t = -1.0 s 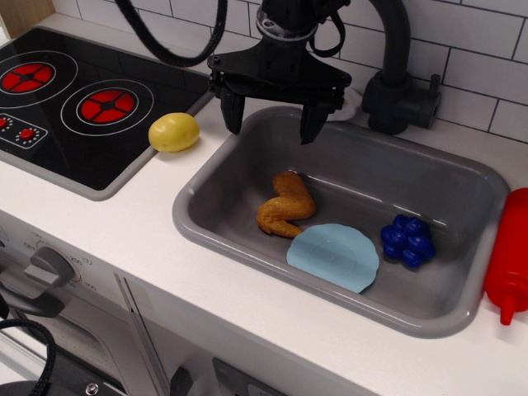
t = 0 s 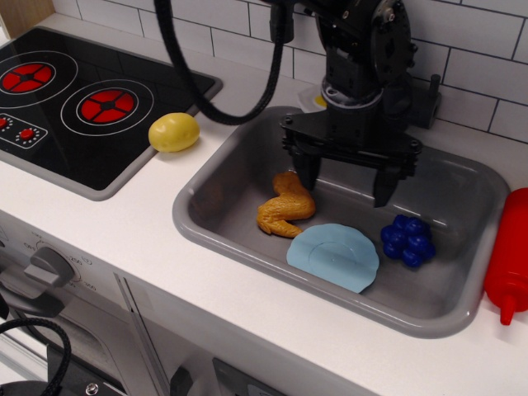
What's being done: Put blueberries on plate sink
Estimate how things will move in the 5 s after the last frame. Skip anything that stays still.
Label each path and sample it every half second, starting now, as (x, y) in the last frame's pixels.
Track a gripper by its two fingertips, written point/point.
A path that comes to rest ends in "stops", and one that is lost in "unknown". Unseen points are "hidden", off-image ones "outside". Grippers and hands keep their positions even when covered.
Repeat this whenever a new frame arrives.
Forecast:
blue toy blueberry cluster: (408, 241) (408, 241) (408, 241) (407, 241) (410, 240) (414, 233) (397, 217) (331, 219) (304, 236) (330, 253) (336, 255)
black robot gripper: (309, 189)/(380, 206) (341, 202)/(412, 216) (362, 215)/(433, 228) (366, 231)/(433, 242) (385, 239)/(435, 246) (388, 233)/(439, 237) (371, 215)/(422, 218) (306, 217)/(355, 222) (278, 233)/(326, 239) (287, 229)/(350, 236) (274, 191)/(349, 198)

